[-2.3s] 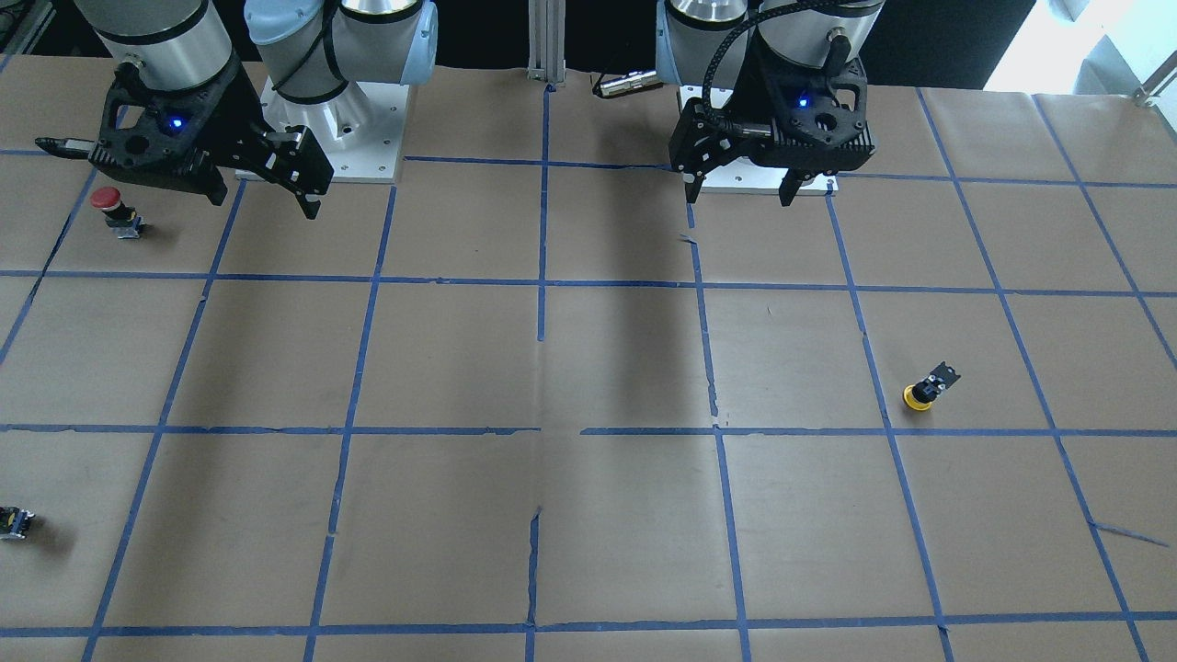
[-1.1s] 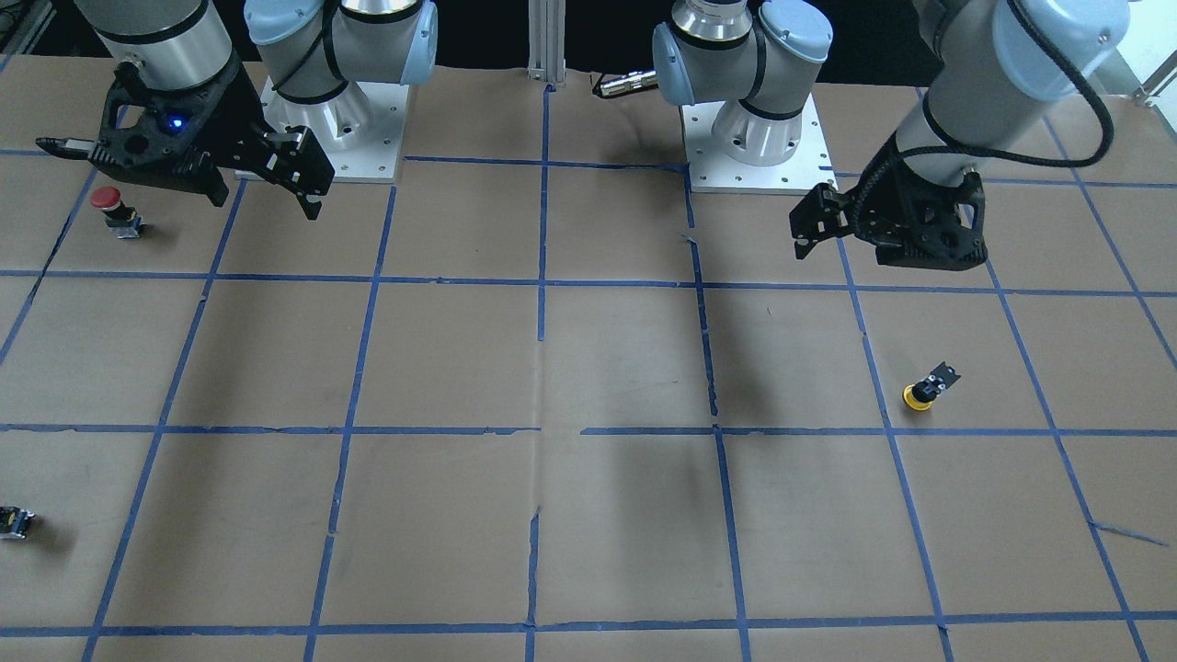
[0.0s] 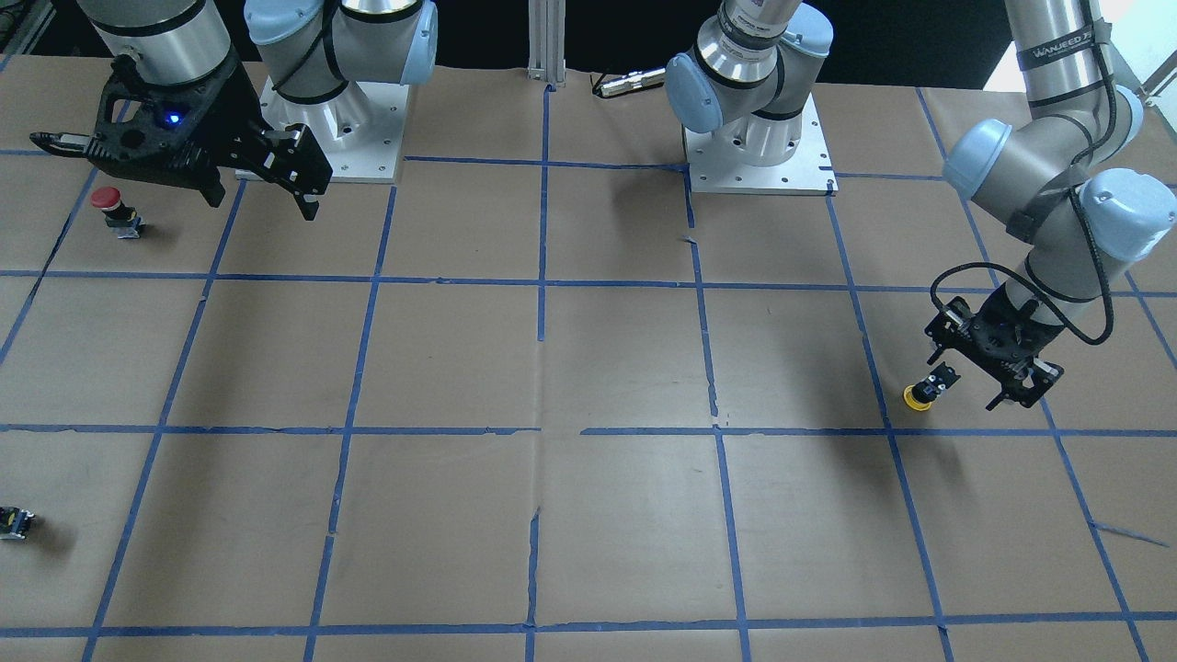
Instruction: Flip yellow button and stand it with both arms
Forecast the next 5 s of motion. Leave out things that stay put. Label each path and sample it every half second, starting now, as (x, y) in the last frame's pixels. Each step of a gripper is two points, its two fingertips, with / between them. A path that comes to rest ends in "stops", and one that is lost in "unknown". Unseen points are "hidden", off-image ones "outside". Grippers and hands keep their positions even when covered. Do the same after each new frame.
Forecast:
yellow push button: (931, 386) (931, 386) (927, 385) (873, 369) (762, 335) (651, 302) (571, 258) (510, 209) (471, 178) stops
robot's left gripper: (987, 403)/(934, 362) (967, 400)/(923, 357) (949, 394)/(918, 358) (906, 383)/(891, 364) (795, 354)/(782, 333) (667, 320)/(661, 293) (550, 251)/(551, 219) (490, 200)/(495, 165) (480, 199)/(487, 164) stops
robot's right gripper: (309, 212)/(223, 200) (309, 206)/(224, 195) (308, 209)/(223, 196) (308, 210)/(224, 197) (319, 212)/(236, 200) (365, 228)/(306, 211) (389, 232)/(356, 208) (401, 229)/(380, 198) (414, 223)/(397, 188) (433, 206)/(416, 172) (452, 204)/(432, 172)

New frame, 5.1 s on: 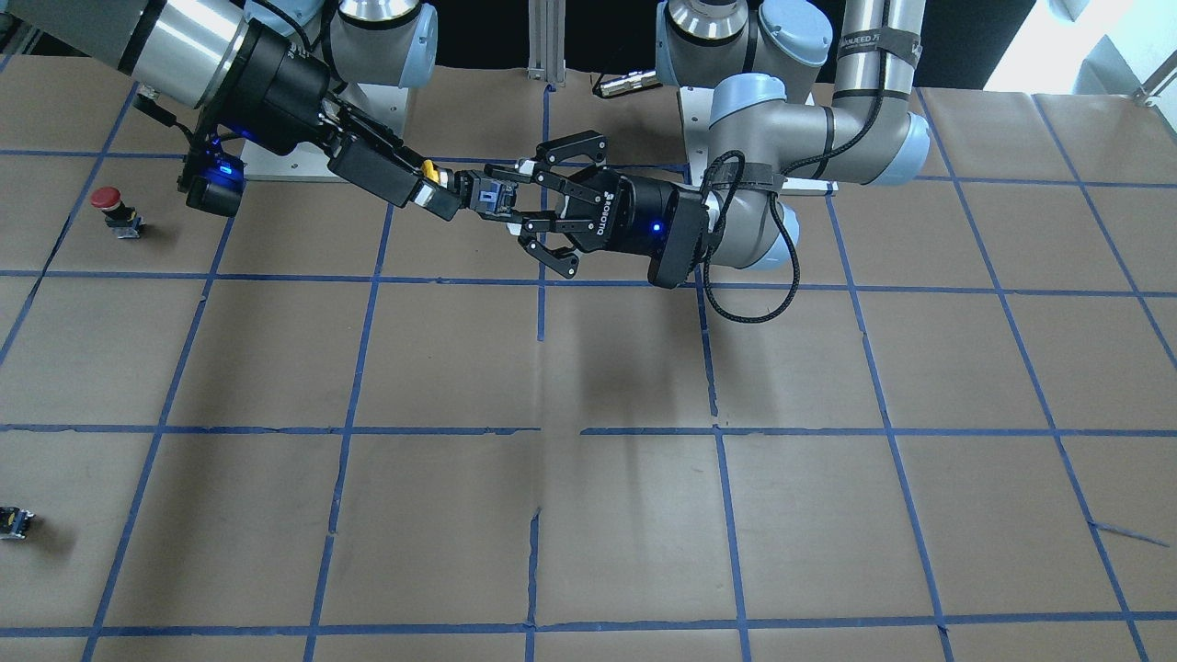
yellow push button: (471, 188) (461, 192) (452, 196) (421, 210) (335, 230) (184, 243) (112, 269) (77, 306) (44, 341) (40, 353) (42, 357)
robot's left gripper: (479, 206)/(485, 171) (478, 207)/(485, 170) (481, 226)/(500, 133) (493, 255)/(476, 164) (575, 321)/(521, 255) (727, 292)/(654, 266) (821, 209)/(735, 204) (833, 218)/(742, 217) stops
robot's right gripper: (452, 204)/(434, 175) (452, 200)/(442, 185) (447, 201)/(437, 186) (404, 219)/(392, 207) (330, 243)/(315, 231) (196, 248)/(167, 242) (99, 285)/(64, 284) (80, 317)/(44, 318) (62, 346)/(27, 346) (54, 360)/(20, 360) (56, 364)/(22, 364)

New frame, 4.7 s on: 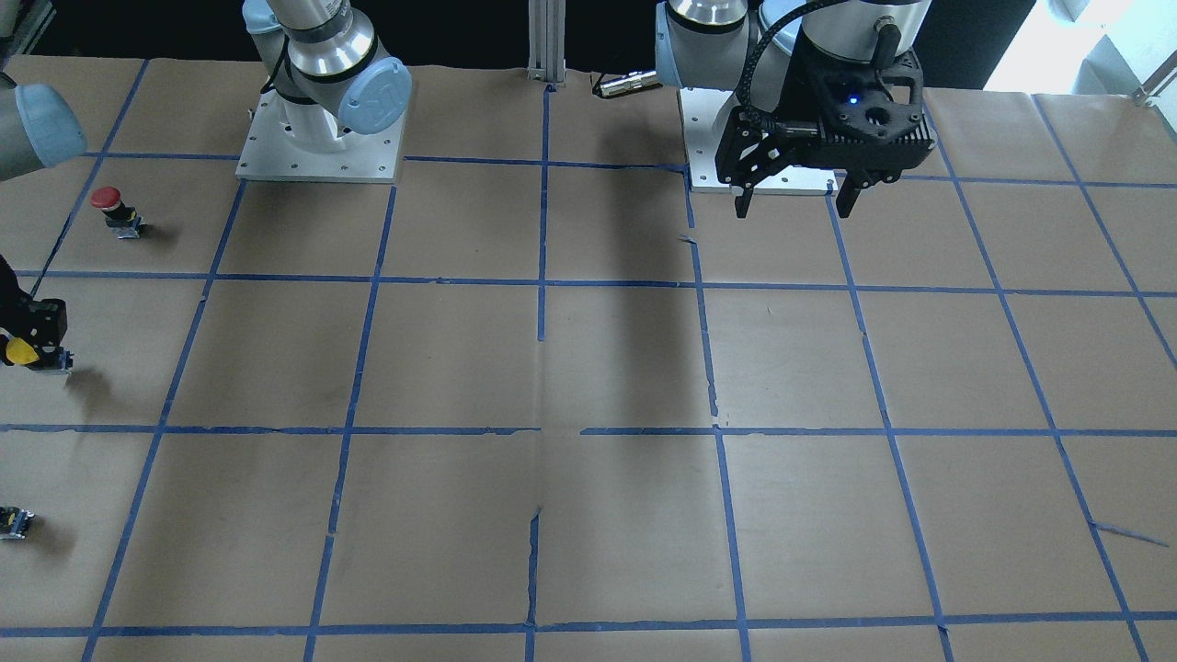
yellow push button: (39, 357) (44, 357) (50, 358) (56, 358) (61, 354) stops
robot's right gripper: (54, 362)/(19, 362) (61, 367)/(27, 366) (66, 367)/(33, 365) (69, 360)/(38, 357) (75, 357)/(38, 354) (82, 342)/(11, 334) (67, 305)/outside (149, 260)/(66, 245) (286, 198)/(194, 186) (310, 177)/(219, 167) (327, 169)/(240, 162)

